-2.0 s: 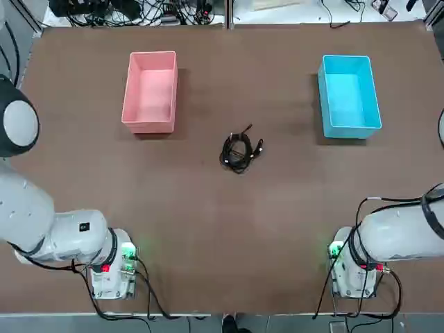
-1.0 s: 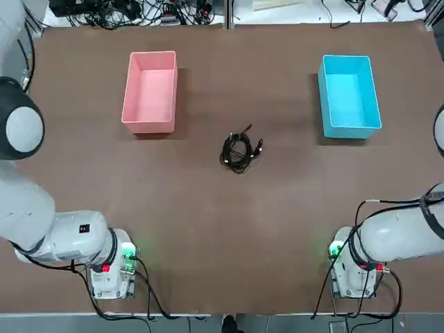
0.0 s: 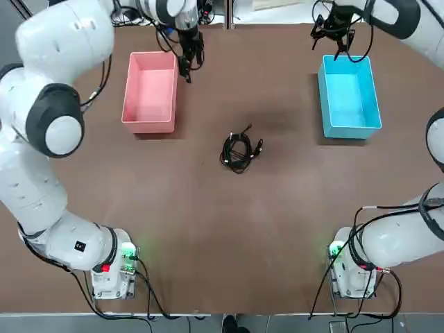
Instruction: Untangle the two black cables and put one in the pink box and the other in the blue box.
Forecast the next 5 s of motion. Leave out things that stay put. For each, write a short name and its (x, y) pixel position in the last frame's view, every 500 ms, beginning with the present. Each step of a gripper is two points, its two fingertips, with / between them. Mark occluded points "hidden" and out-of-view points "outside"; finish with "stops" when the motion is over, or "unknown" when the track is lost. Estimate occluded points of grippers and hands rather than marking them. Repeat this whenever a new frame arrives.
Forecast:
coiled black cable: (237, 151) (237, 151) (237, 151) (237, 151) (238, 150) (240, 146) (237, 133) (246, 118) (254, 115) (254, 103) (254, 99)
short looped black cable: (245, 154) (245, 154) (245, 154) (245, 154) (245, 153) (247, 148) (245, 133) (254, 119) (263, 115) (262, 103) (262, 99)
left gripper: (189, 83)/(186, 76) (214, 105)/(212, 99) (241, 137)/(239, 130) (242, 143)/(241, 136) (242, 146)/(241, 141) (242, 136)/(240, 134) (240, 121)/(238, 118) (248, 104)/(246, 101) (255, 99)/(254, 96) (254, 87)/(253, 84) (253, 83)/(251, 80)
right gripper: (312, 50)/(334, 60) (305, 62)/(327, 72) (301, 68)/(322, 78) (301, 68)/(322, 78) (300, 68)/(321, 78) (299, 68)/(319, 78) (296, 67)/(316, 79) (284, 68)/(303, 83) (274, 75)/(293, 89) (272, 83)/(291, 96) (271, 87)/(289, 101)

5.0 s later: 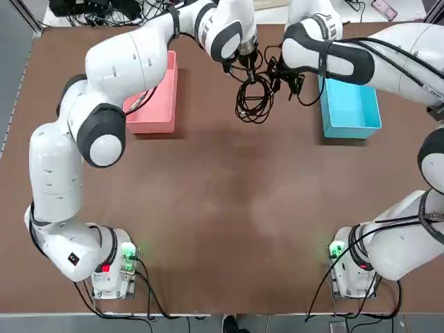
coiled black cable: (254, 99) (254, 99) (254, 99) (241, 97) (224, 94) (176, 83) (155, 91) (149, 95) (155, 99) stops
short looped black cable: (262, 99) (263, 100) (265, 100) (296, 83) (334, 62) (370, 66) (354, 73) (345, 79) (346, 79) (352, 82) (354, 85)
left gripper: (253, 83)/(251, 80) (253, 83)/(251, 80) (253, 83)/(252, 80) (240, 81)/(239, 78) (224, 78)/(223, 76) (180, 70)/(179, 67) (160, 77)/(159, 74) (152, 81)/(150, 77) (147, 78)/(143, 70) (126, 48)/(122, 41) (96, 30)/(93, 23)
right gripper: (271, 87)/(289, 101) (273, 93)/(282, 103) (277, 92)/(281, 98) (310, 71)/(314, 75) (351, 46)/(354, 47) (385, 46)/(388, 47) (367, 55)/(371, 56) (356, 61)/(359, 62) (353, 61)/(359, 62) (347, 60)/(364, 62) (343, 59)/(364, 59)

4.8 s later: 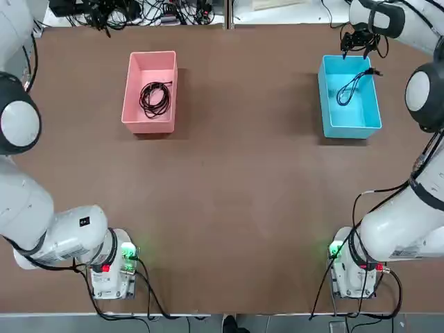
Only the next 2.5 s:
left gripper: (110, 37)/(106, 30) (75, 19)/(72, 12) outside outside outside outside
right gripper: (343, 59)/(364, 59) (342, 59)/(363, 59) (336, 53)/(357, 53) (354, 32)/(379, 31) (371, 14)/(399, 12) (379, 10)/(409, 8)

